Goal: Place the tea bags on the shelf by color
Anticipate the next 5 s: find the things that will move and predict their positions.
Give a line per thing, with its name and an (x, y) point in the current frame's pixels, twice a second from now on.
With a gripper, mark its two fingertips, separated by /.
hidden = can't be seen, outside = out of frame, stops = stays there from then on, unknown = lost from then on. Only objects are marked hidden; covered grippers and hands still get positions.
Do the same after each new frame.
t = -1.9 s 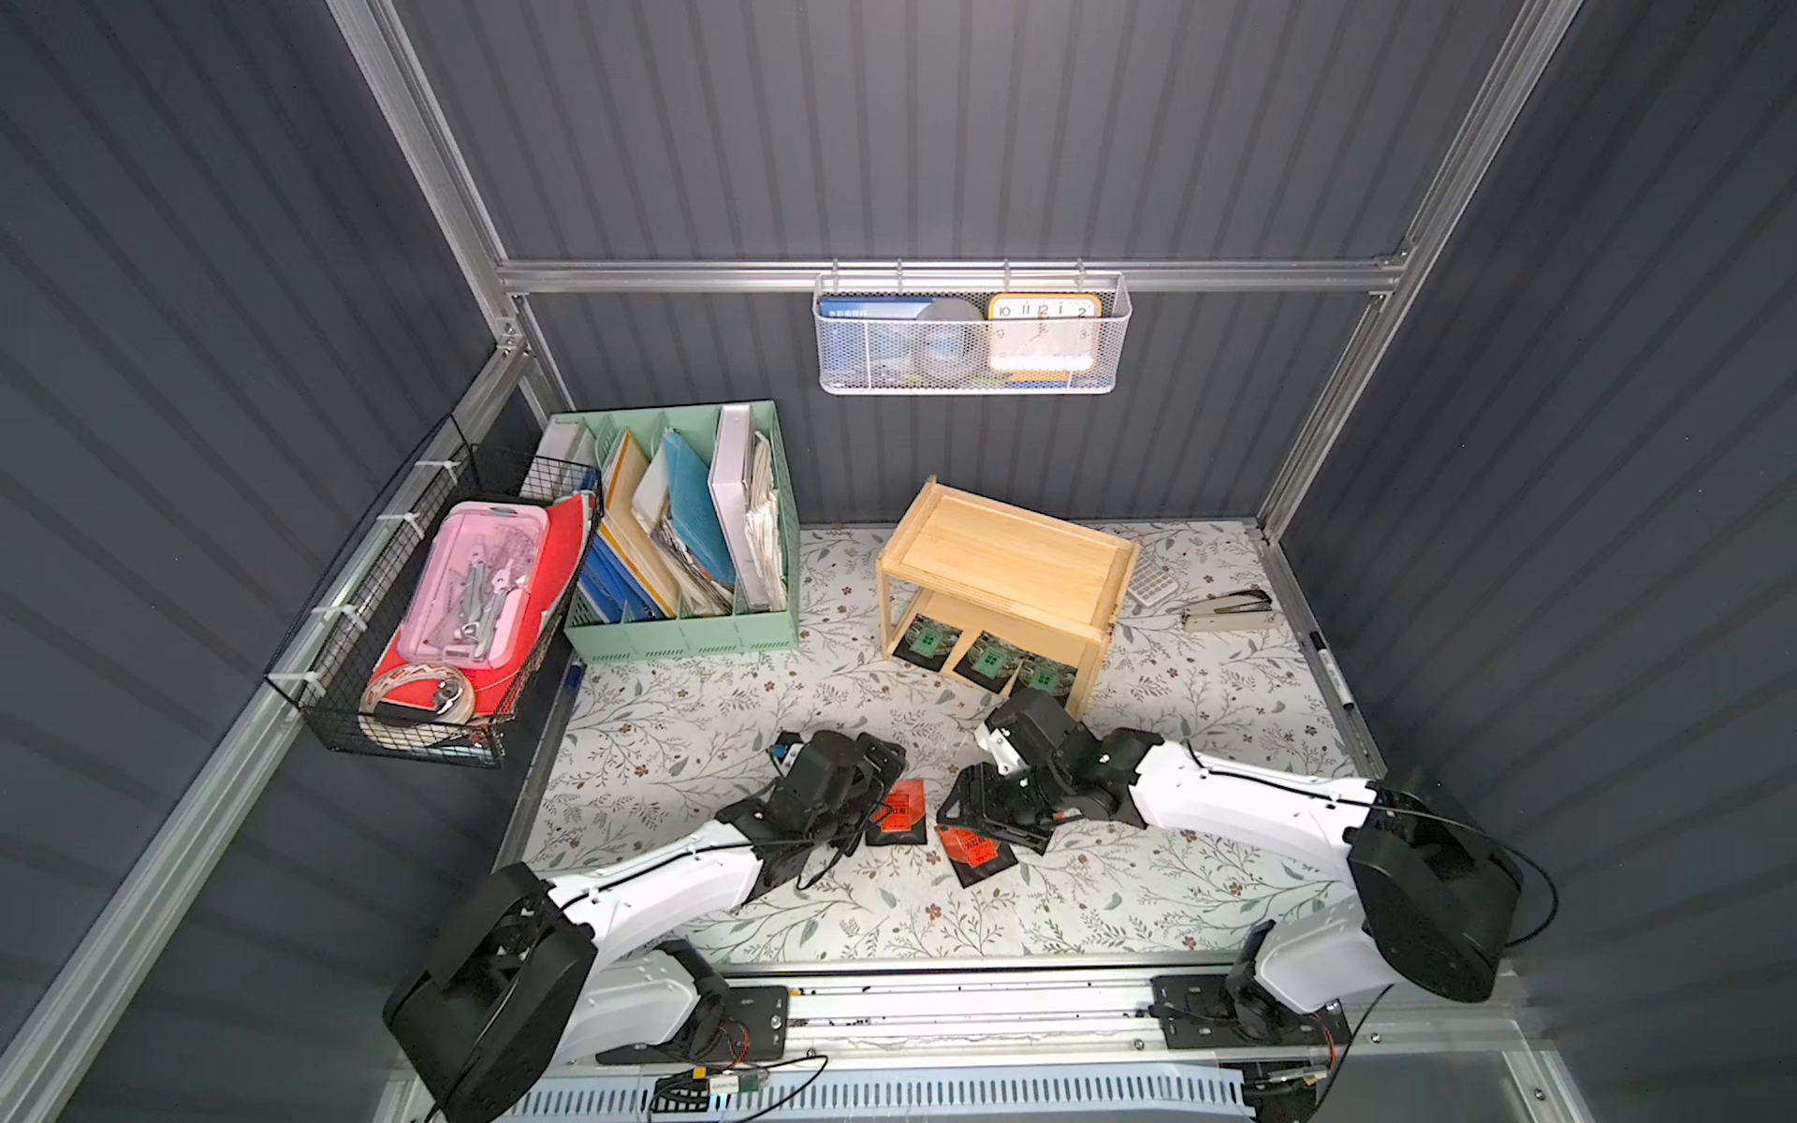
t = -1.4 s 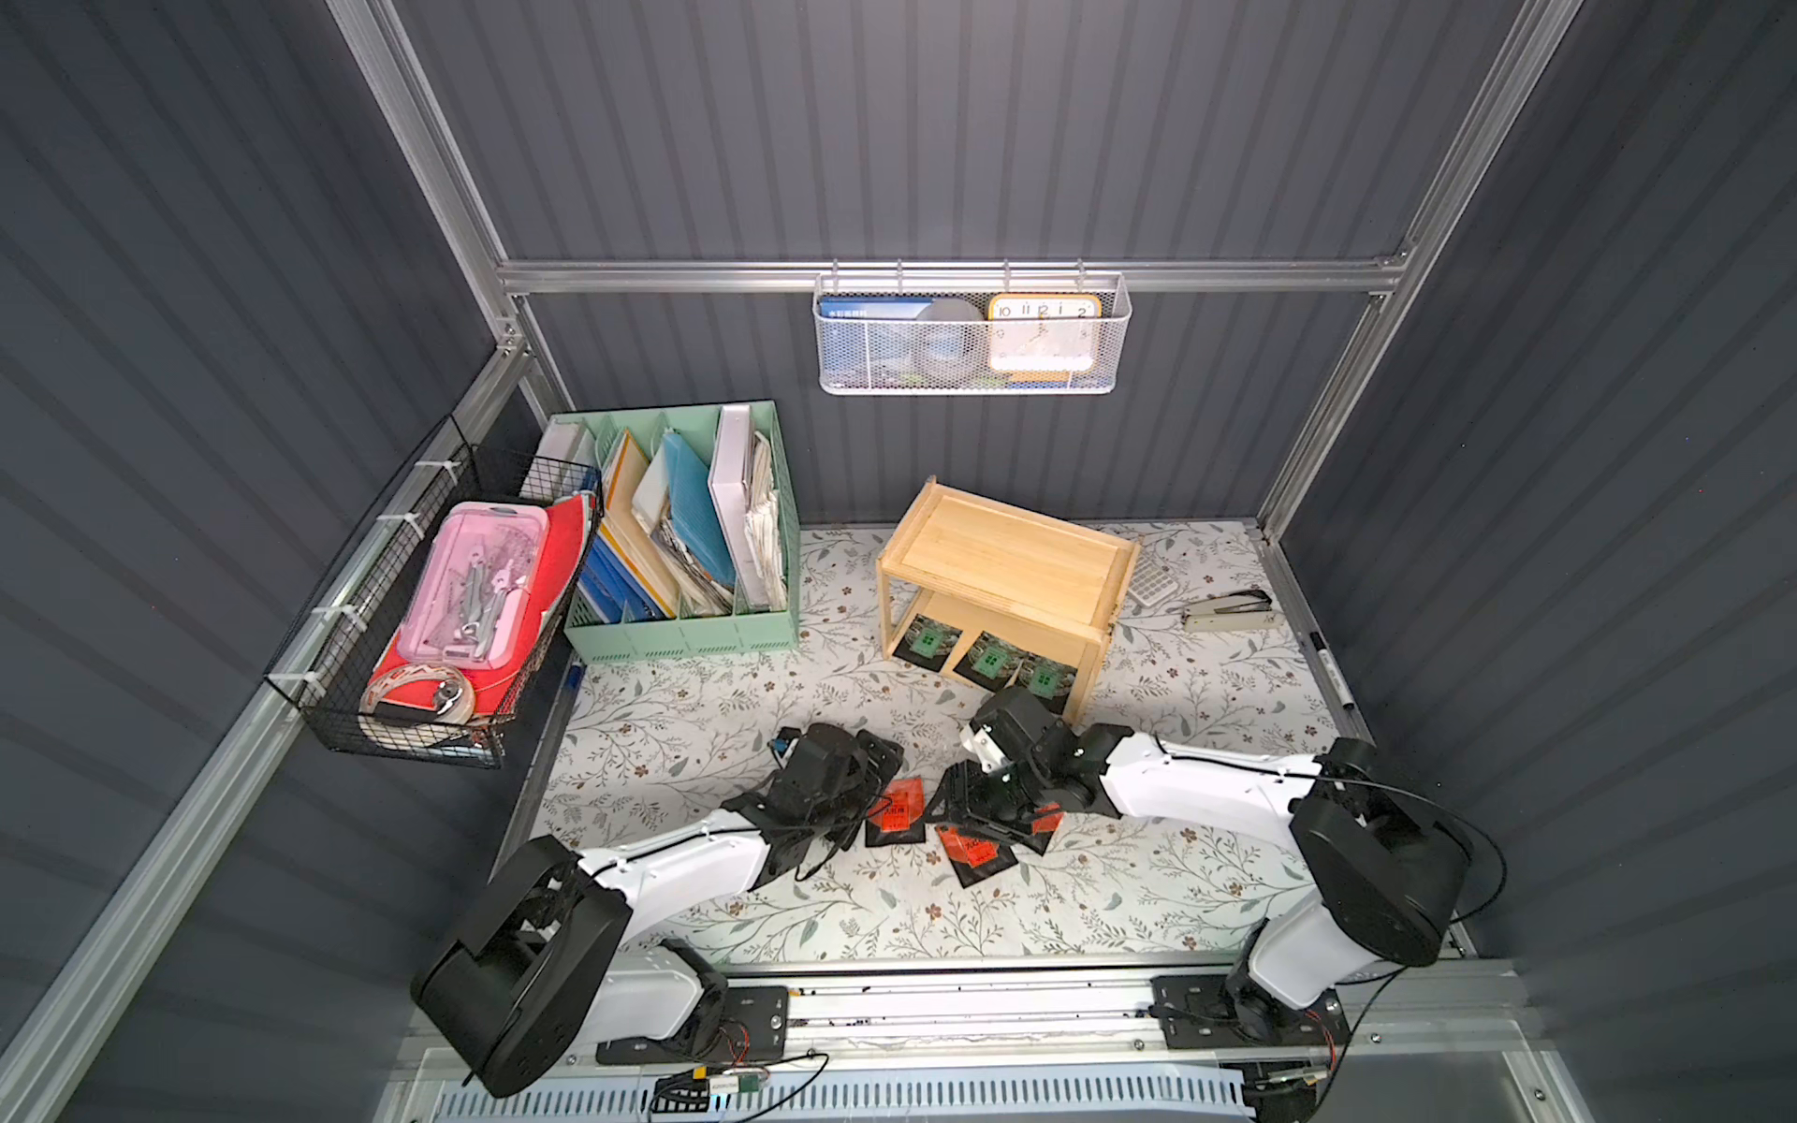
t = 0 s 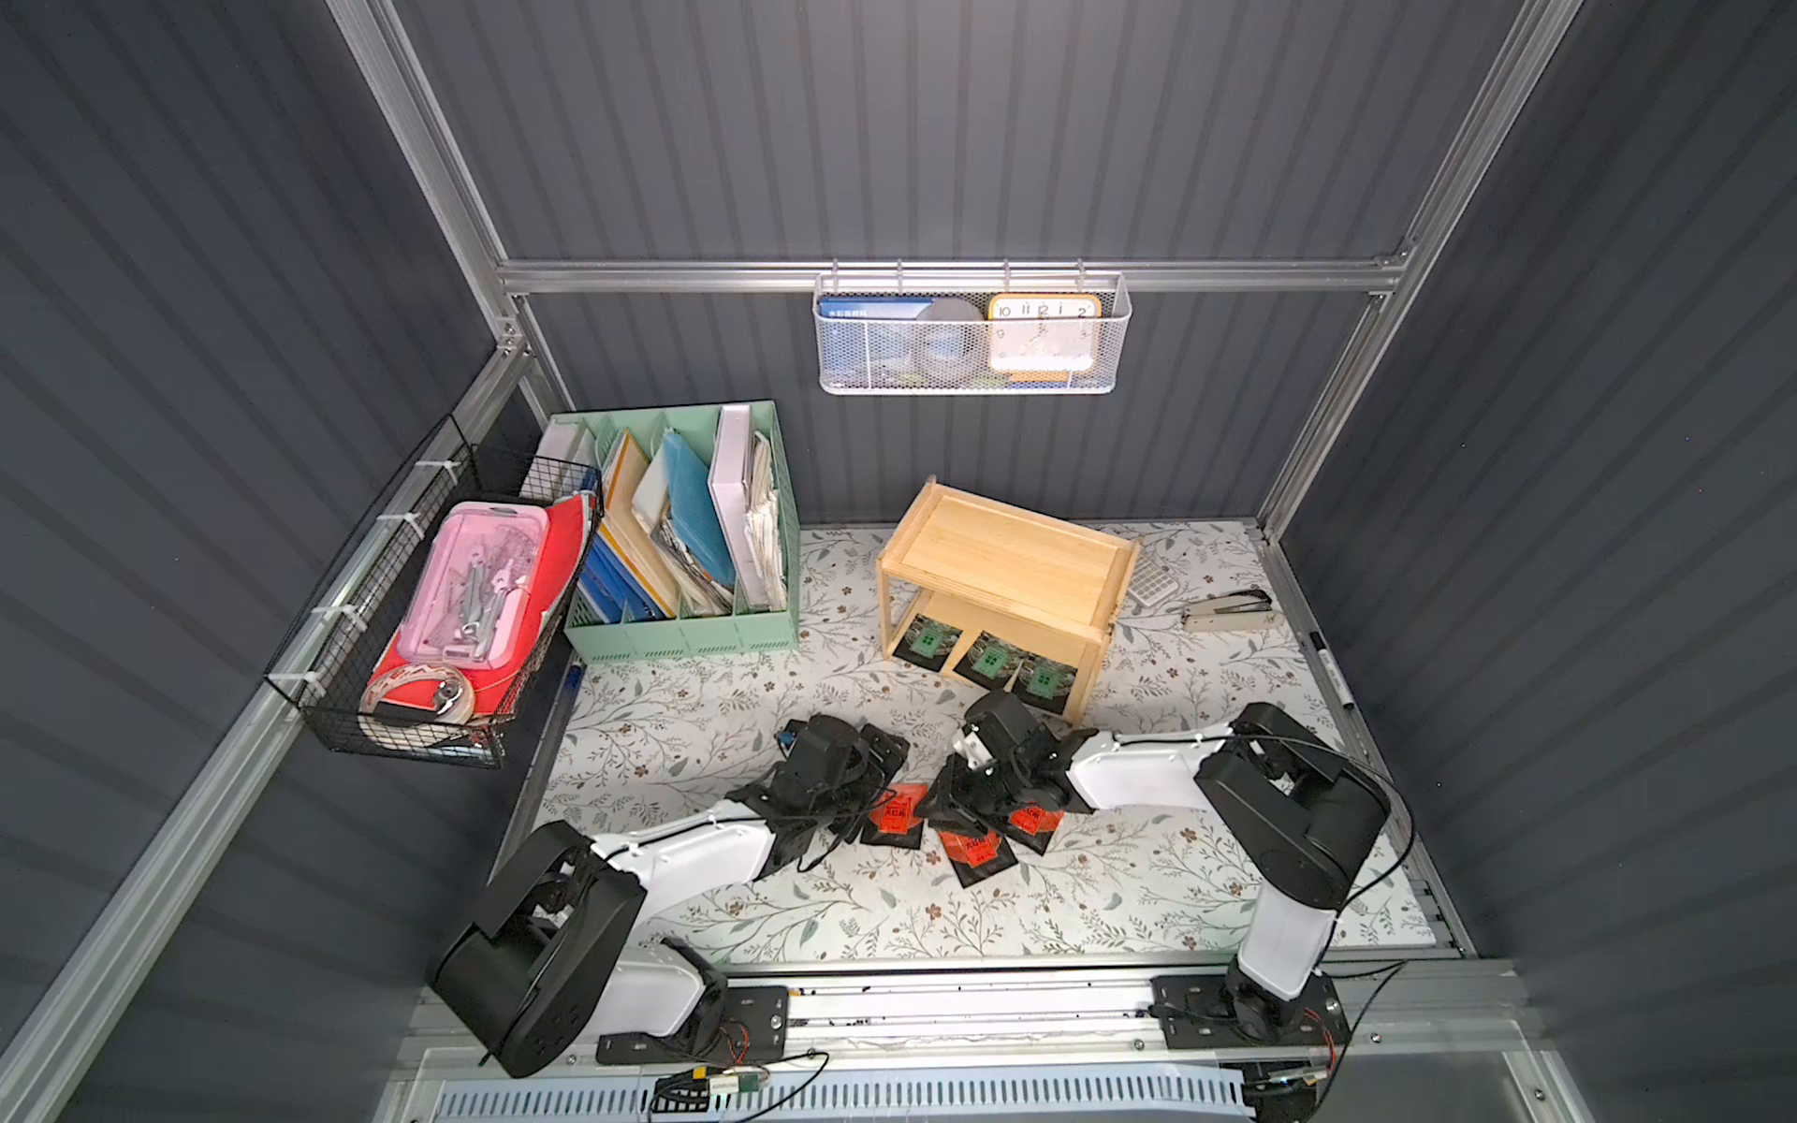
red tea bag: (896, 814) (894, 816) (897, 809) (907, 778) (921, 725) (941, 663) (962, 601) (969, 561) (955, 551) (941, 540) (930, 538)
robot's left gripper: (872, 796)/(906, 744) (873, 797)/(907, 745) (867, 797)/(902, 745) (833, 756)/(866, 702) (791, 743)/(830, 691) (788, 721)/(835, 681) (800, 716)/(844, 675) stops
robot's right gripper: (916, 813)/(930, 822) (911, 813)/(917, 817) (915, 812)/(915, 812) (927, 782)/(927, 782) (940, 726)/(940, 726) (988, 634)/(988, 634) (996, 577)/(996, 577) (989, 562)/(989, 562) (973, 551)/(973, 551) (955, 537)/(955, 537) (945, 540)/(945, 540)

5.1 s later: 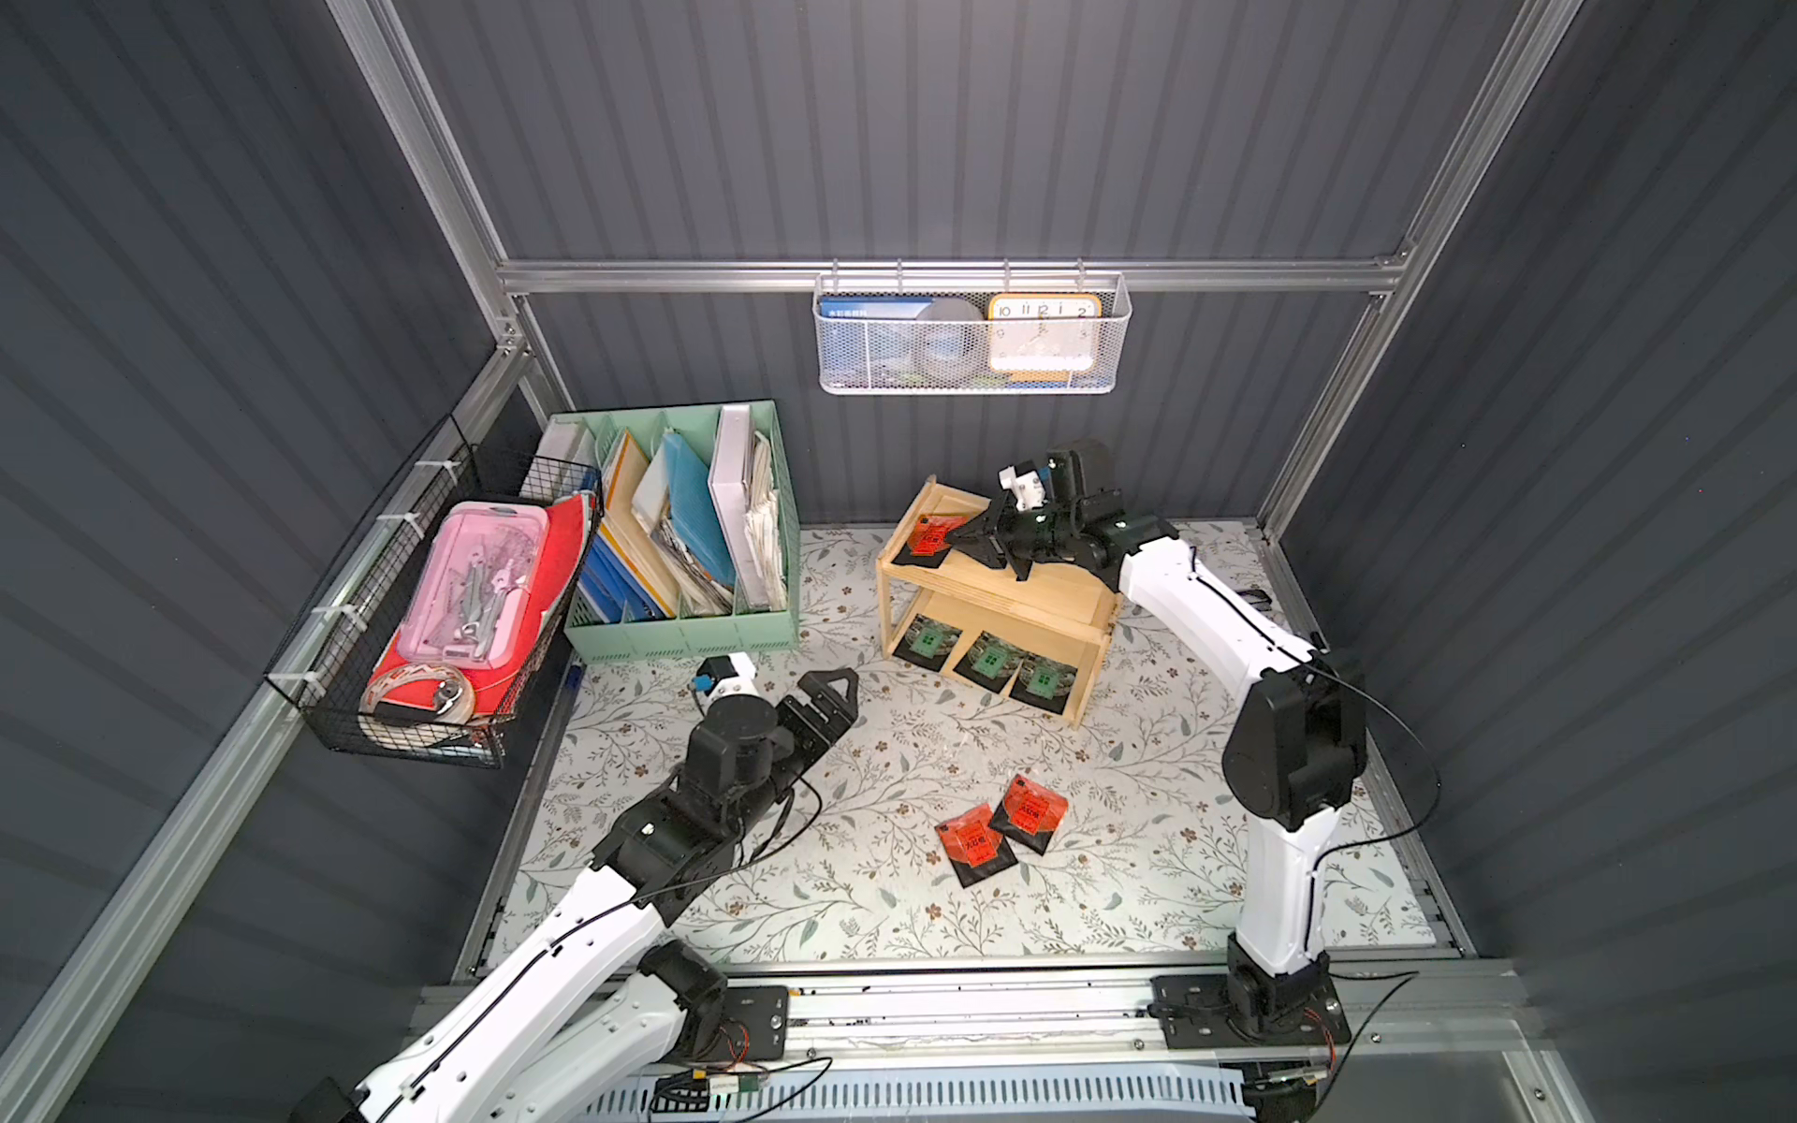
robot's left gripper: (810, 716)/(851, 672) (808, 716)/(850, 672) (808, 718)/(849, 673) (807, 718)/(849, 674) (807, 718)/(849, 674) (807, 718)/(848, 674) (820, 723)/(861, 679) (839, 729)/(880, 688) (846, 762)/(885, 720) (886, 806)/(926, 764) (913, 822)/(951, 777)
robot's right gripper: (944, 541)/(944, 541) (942, 540)/(942, 540) (937, 547)/(937, 547) (935, 544)/(940, 552) (936, 543)/(947, 557) (940, 548)/(953, 563) (967, 544)/(983, 560) (982, 653)/(1002, 664) (990, 791)/(1015, 798) (1019, 833)/(1044, 839) (1025, 858)/(1042, 861)

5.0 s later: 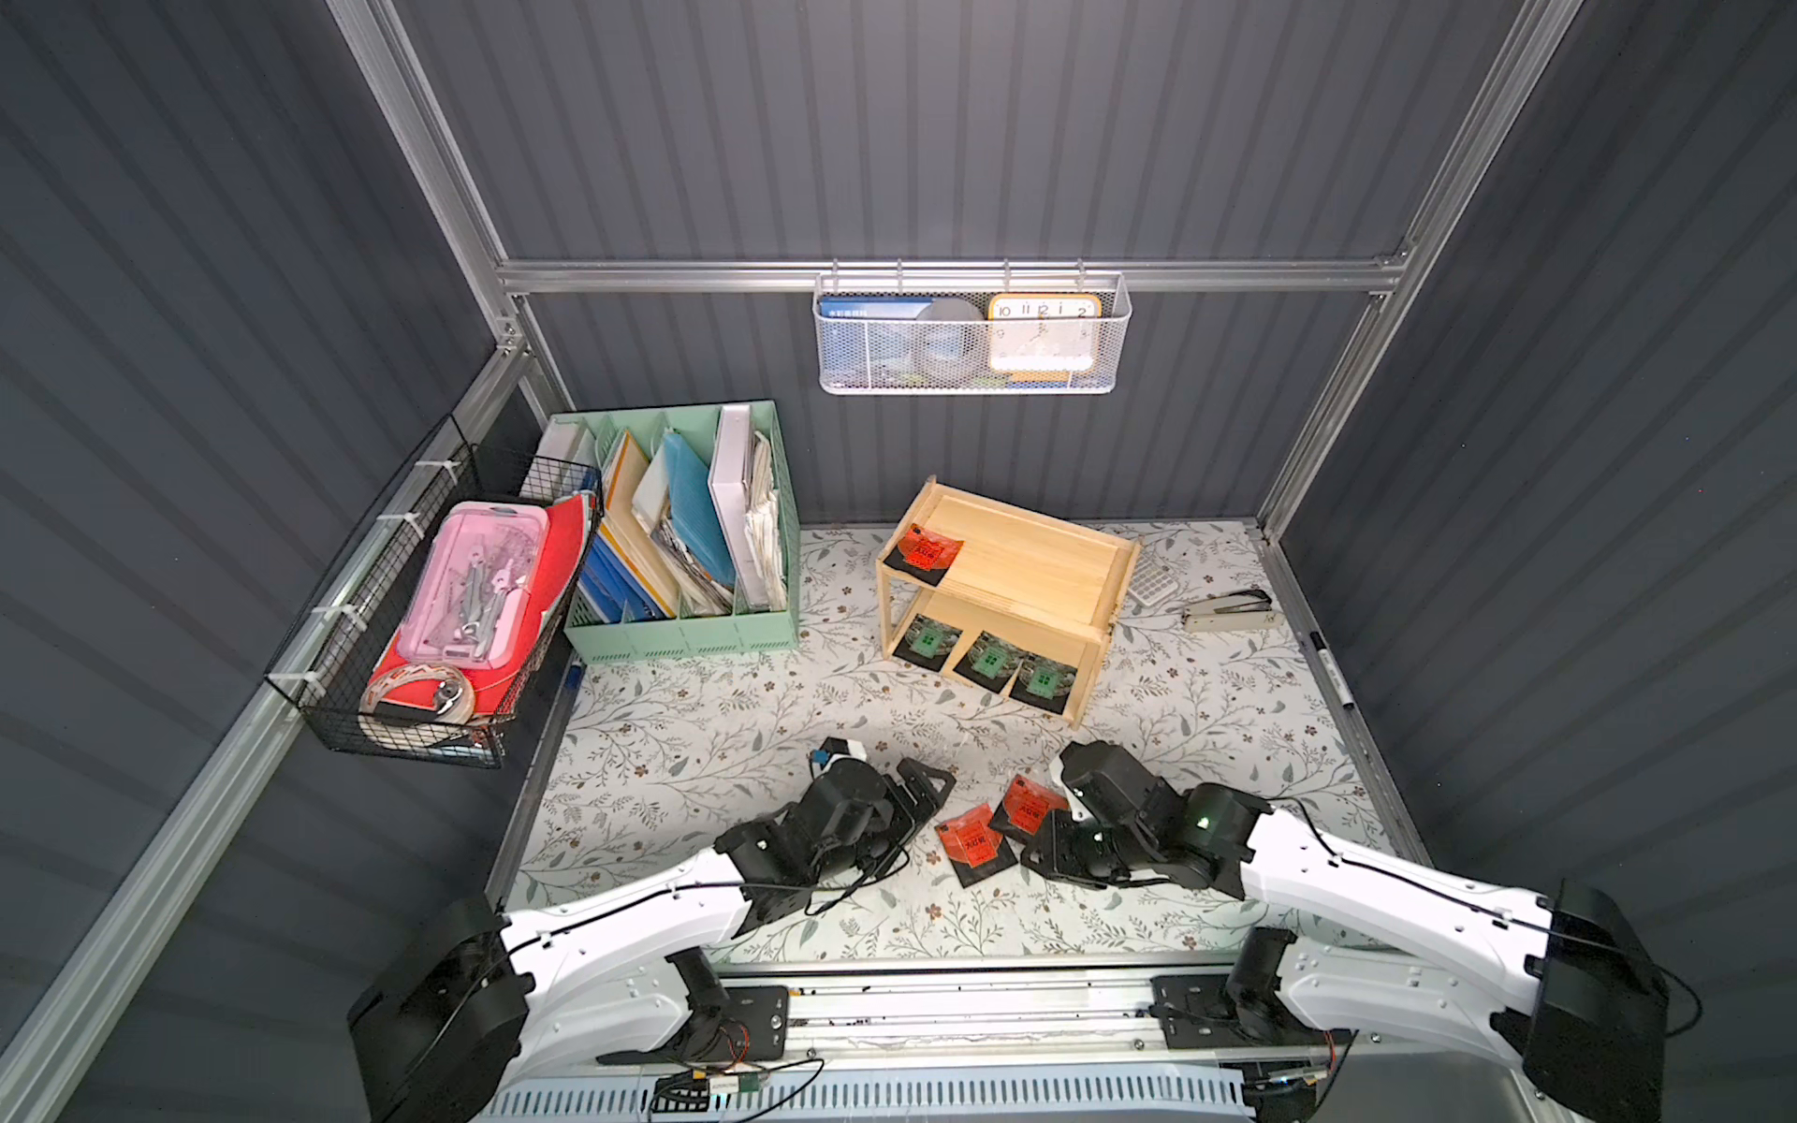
robot's left gripper: (914, 824)/(952, 778) (928, 837)/(966, 794) (932, 842)/(969, 800) (933, 843)/(968, 801) (936, 842)/(968, 802) (937, 845)/(969, 806) (937, 845)/(968, 806) (936, 847)/(967, 808) (946, 844)/(972, 811) (940, 833)/(964, 799) (925, 839)/(948, 804)
robot's right gripper: (1024, 858)/(1040, 861) (1013, 858)/(1019, 859) (1013, 858)/(1015, 859) (1007, 862)/(1008, 862) (997, 860)/(998, 860) (998, 850)/(998, 850) stops

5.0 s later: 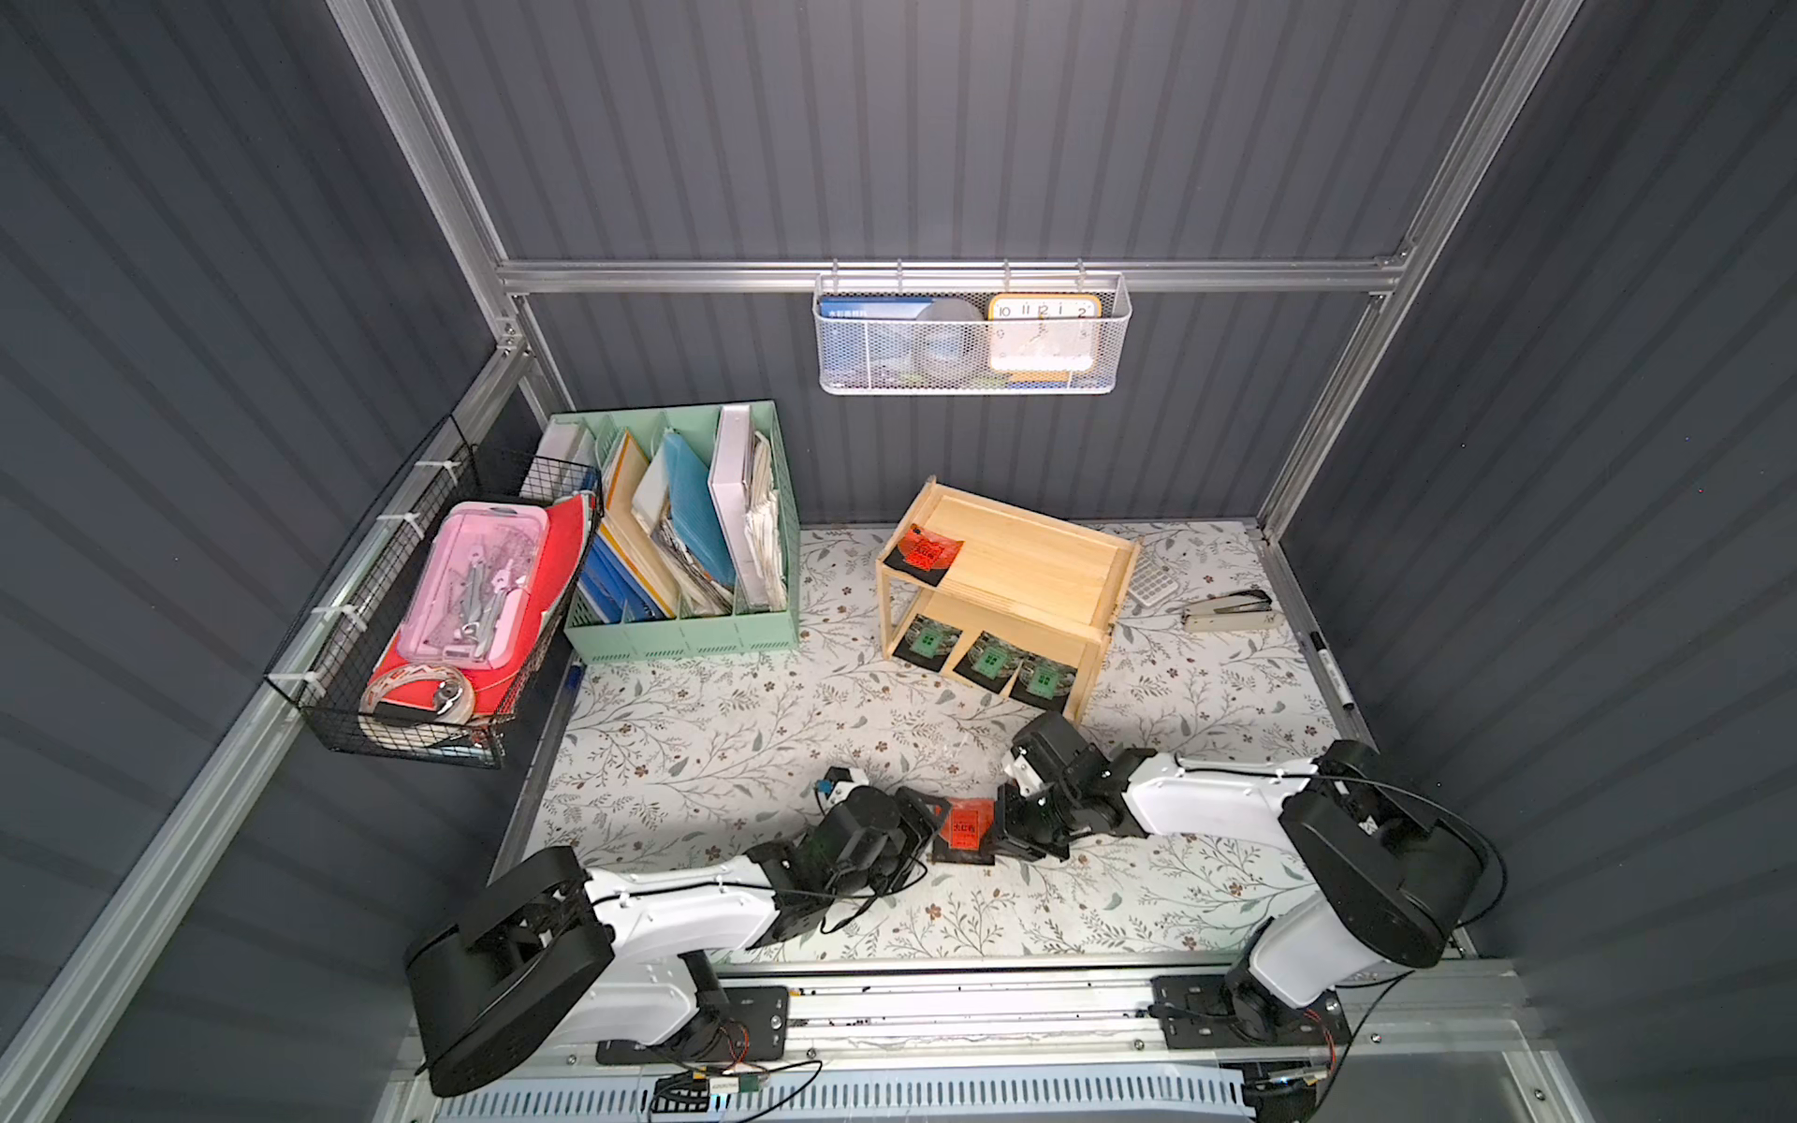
robot's left gripper: (925, 839)/(948, 804) (932, 835)/(960, 802) (929, 838)/(959, 806) (938, 830)/(968, 800) (933, 830)/(963, 800) (934, 815)/(964, 787) (942, 813)/(970, 788) (947, 817)/(972, 797) stops

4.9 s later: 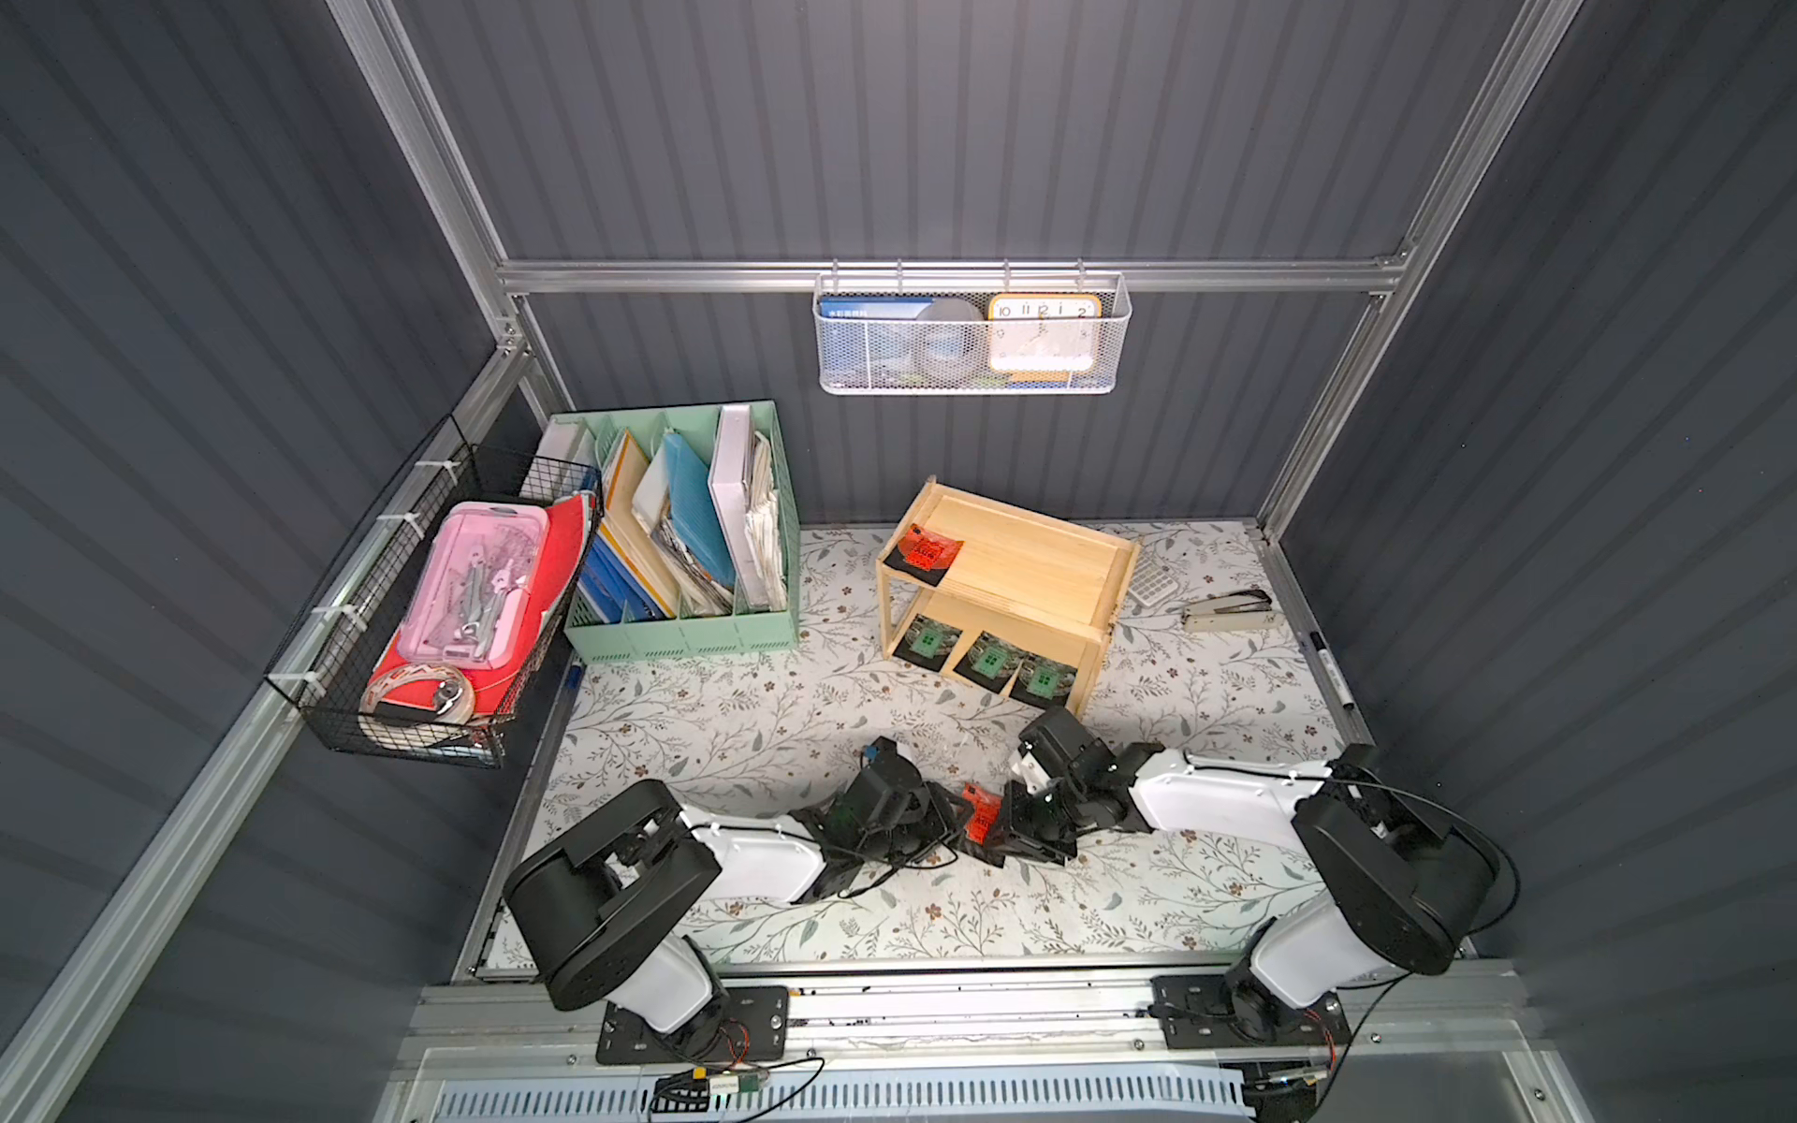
red tea bag: (980, 823) (986, 821) (991, 820) (990, 822) (989, 824) (988, 825) (987, 825) (984, 824) (983, 821) (985, 815) (997, 739)
robot's left gripper: (956, 823)/(973, 810) (959, 820)/(973, 809) (967, 811)/(978, 803) (958, 823)/(968, 815) (949, 819)/(960, 810) (968, 818)/(978, 810) (969, 823)/(978, 816) (969, 824)/(978, 817) (972, 825)/(980, 818) (959, 824)/(979, 806) (900, 798)/(942, 753)
robot's right gripper: (986, 843)/(997, 847) (990, 844)/(1002, 848) (989, 843)/(1002, 847) (990, 838)/(1006, 844) (1004, 819)/(1024, 828) (1005, 826)/(1025, 835) (999, 823)/(1018, 833) (991, 820)/(1005, 828) (993, 823)/(999, 827) (999, 821)/(999, 821) (1008, 761)/(1008, 761)

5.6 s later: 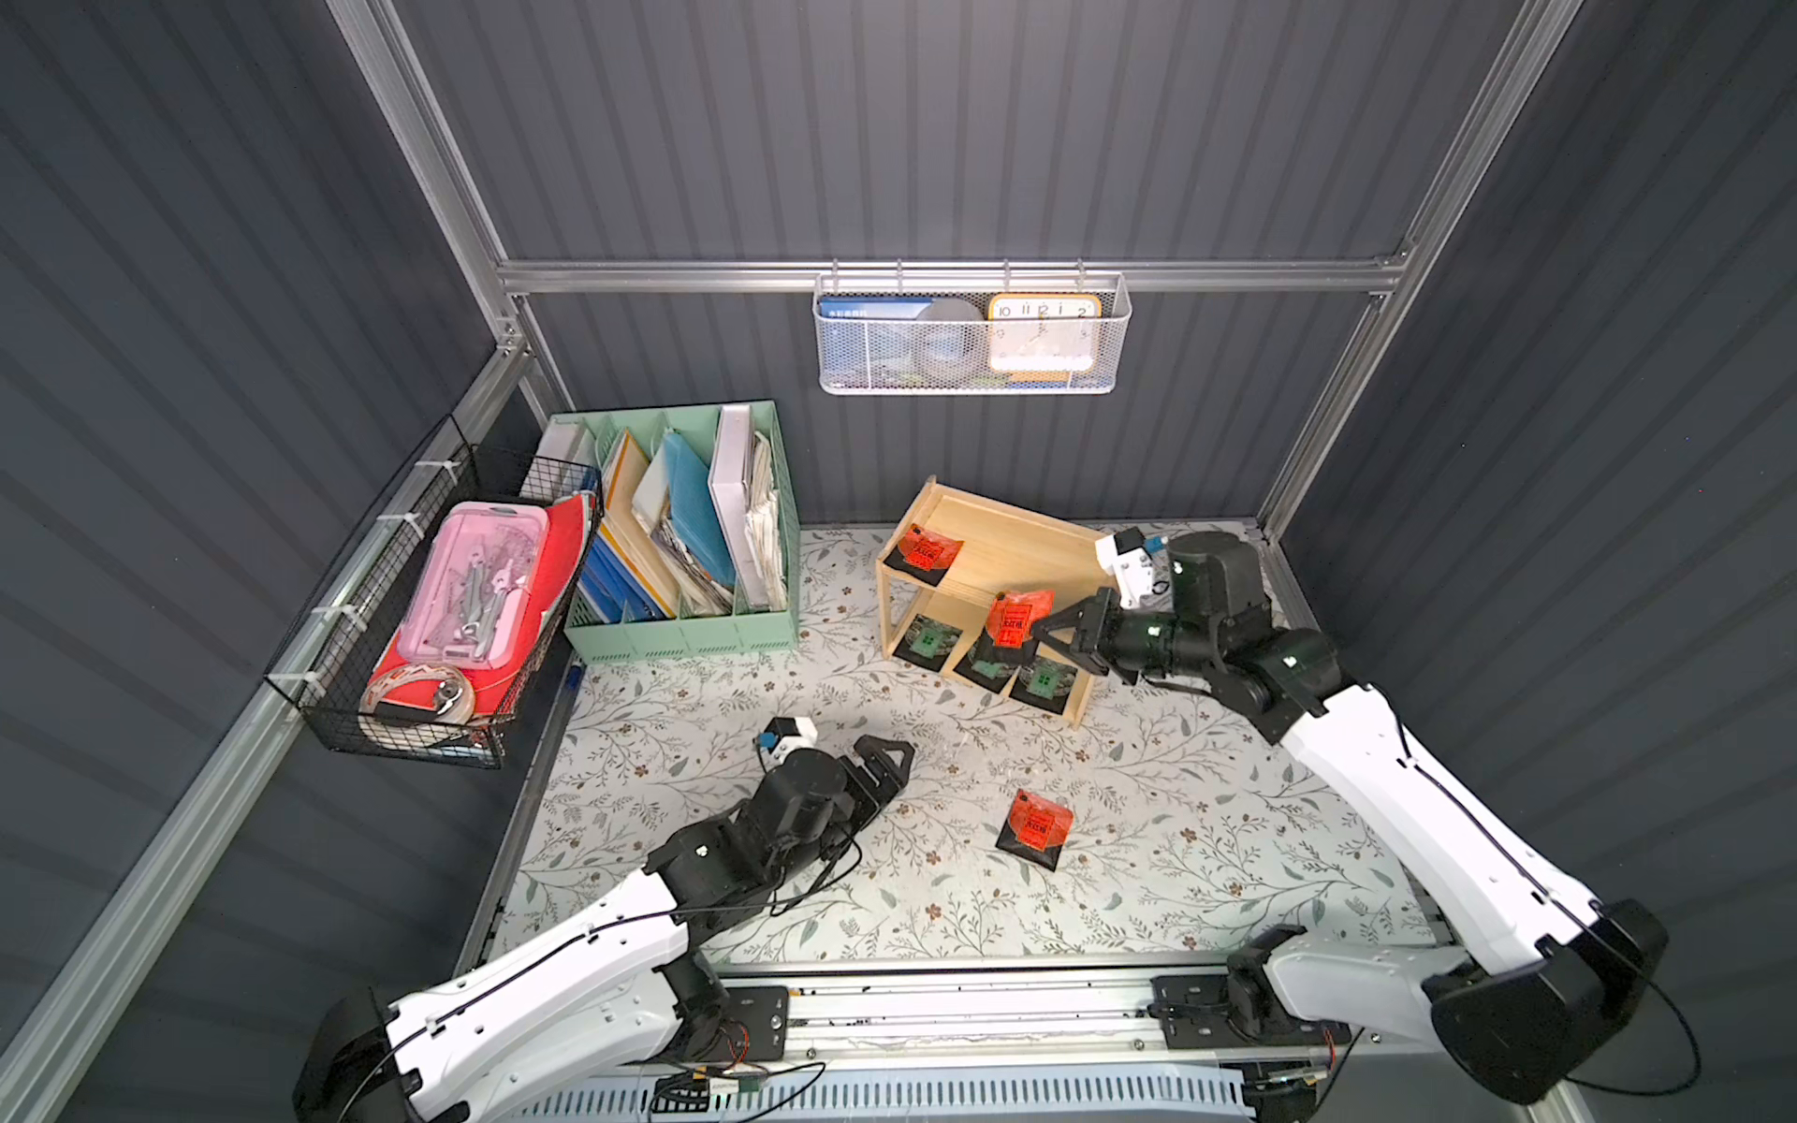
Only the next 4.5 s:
red tea bag: (1014, 626) (1011, 586) (1000, 558) (991, 553) (991, 558) (991, 561) stops
robot's left gripper: (868, 793)/(909, 746) (861, 788)/(902, 743) (856, 787)/(898, 742) (851, 788)/(895, 743) (848, 788)/(891, 742) (846, 787)/(890, 741) (846, 787)/(890, 741) (846, 787)/(890, 741) (853, 786)/(898, 742) (903, 769)/(953, 738)
robot's right gripper: (1033, 630)/(1033, 630) (1031, 585)/(1031, 585) (1015, 559)/(1015, 559) (1004, 554)/(1004, 554) (1004, 557)/(1004, 557) (1005, 560)/(1007, 562) (1006, 559)/(1014, 573) (1011, 565)/(1022, 582) (1022, 562)/(1034, 580) (1068, 609)/(1082, 625)

